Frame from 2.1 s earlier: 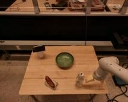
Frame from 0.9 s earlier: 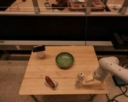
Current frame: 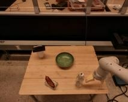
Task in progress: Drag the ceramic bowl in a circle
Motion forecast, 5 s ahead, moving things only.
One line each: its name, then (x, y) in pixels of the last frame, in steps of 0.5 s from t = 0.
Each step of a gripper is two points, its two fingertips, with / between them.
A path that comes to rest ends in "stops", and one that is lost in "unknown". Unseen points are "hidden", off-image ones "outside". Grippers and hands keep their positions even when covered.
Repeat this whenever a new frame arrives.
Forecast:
robot's right gripper: (100, 83)/(86, 82) (98, 72)/(84, 71) (92, 61)/(80, 61) (83, 58)/(72, 57) (82, 58)/(71, 56) (80, 58)/(69, 56) (77, 57)/(67, 55) (77, 57)/(67, 54) (76, 58)/(66, 55) (75, 59)/(66, 56) (74, 60)/(64, 57)

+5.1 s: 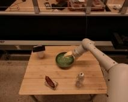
green ceramic bowl: (65, 60) (65, 60) (65, 60) (65, 60) (64, 60) (64, 60) (62, 59) (67, 60) (71, 61) (76, 63) (74, 67)
robot's right gripper: (73, 60)/(64, 57) (73, 60)/(64, 57) (73, 60)/(64, 57) (73, 60)/(64, 57) (72, 60)/(63, 58) (71, 61)/(65, 59) (70, 60)/(69, 59) (72, 58)/(71, 58) (77, 58)/(77, 58) (84, 64)/(84, 64) (84, 68)/(83, 68)

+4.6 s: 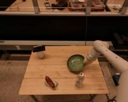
green ceramic bowl: (76, 63) (74, 68) (66, 70) (62, 65) (62, 61) (68, 58) (75, 60) (77, 64) (72, 68) (64, 69) (60, 66)
robot's right gripper: (85, 65)/(84, 65) (83, 68)/(82, 68) (75, 68)/(74, 68) (69, 64)/(69, 64) (69, 58)/(69, 58) (76, 58)/(75, 58) (83, 60)/(83, 60) (86, 64)/(86, 64) (81, 68)/(81, 68) (73, 67)/(72, 67) (68, 63)/(68, 64)

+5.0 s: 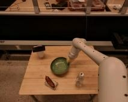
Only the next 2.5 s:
green ceramic bowl: (60, 66) (63, 61) (70, 62) (77, 62) (77, 67) (72, 71)
robot's right gripper: (68, 63)/(68, 64) (71, 60)/(70, 60) (80, 60)/(79, 60) (85, 64)/(84, 64) (86, 68)/(85, 68) (81, 69)/(80, 69)

